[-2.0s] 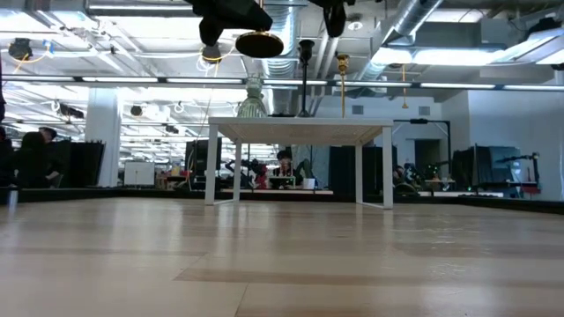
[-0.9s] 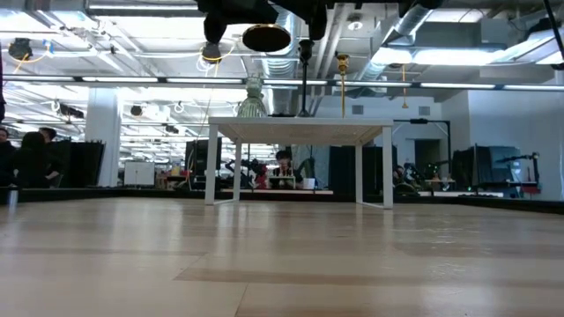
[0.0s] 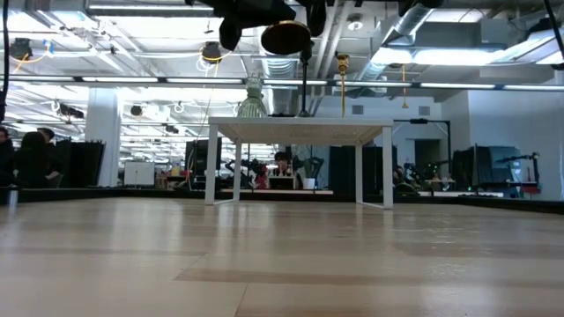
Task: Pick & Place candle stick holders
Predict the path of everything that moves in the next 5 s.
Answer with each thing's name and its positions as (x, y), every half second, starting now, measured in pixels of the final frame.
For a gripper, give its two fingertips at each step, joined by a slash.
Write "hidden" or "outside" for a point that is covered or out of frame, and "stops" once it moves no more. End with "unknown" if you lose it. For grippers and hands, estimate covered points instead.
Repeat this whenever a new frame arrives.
gold candlestick holder: (285, 13) (290, 9) (318, 12) (349, 16) (370, 25) (382, 37) (394, 49) (366, 66) (355, 79) (351, 84) (351, 85)
robot's left gripper: (293, 16)/(293, 15) (290, 11)/(291, 5) outside outside outside outside stops
robot's right gripper: outside outside outside outside outside outside (377, 33)/(377, 33) (354, 55)/(354, 55) (342, 69)/(343, 69) (340, 76)/(340, 76) (340, 80)/(340, 80)

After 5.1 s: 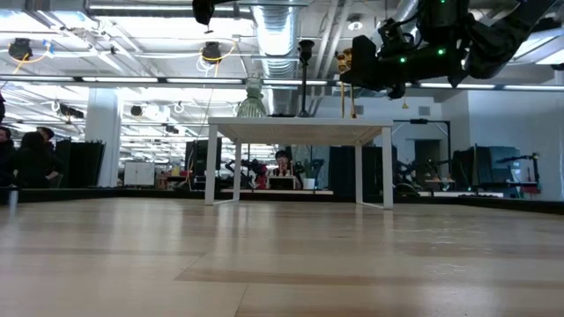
robot's left gripper: outside outside outside outside outside outside outside (139, 2)/(139, 2) stops
robot's right gripper: (340, 81)/(340, 81) (336, 87)/(343, 91) (337, 77)/(351, 87) (367, 43)/(377, 61) (401, 7)/(402, 20) outside outside outside (463, 20)/(463, 20) (453, 67)/(453, 67) (450, 104)/(450, 104)

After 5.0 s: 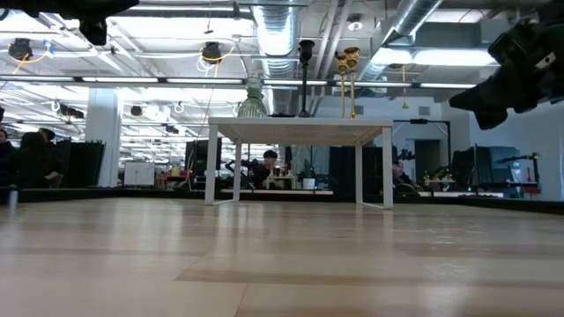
robot's left gripper: (140, 3)/(140, 3) (142, 9)/(142, 9) (144, 41)/(144, 41) (137, 54)/(137, 54) (139, 60)/(138, 59) (141, 78)/(140, 77) (141, 101)/(140, 101) (140, 116)/(140, 115) stops

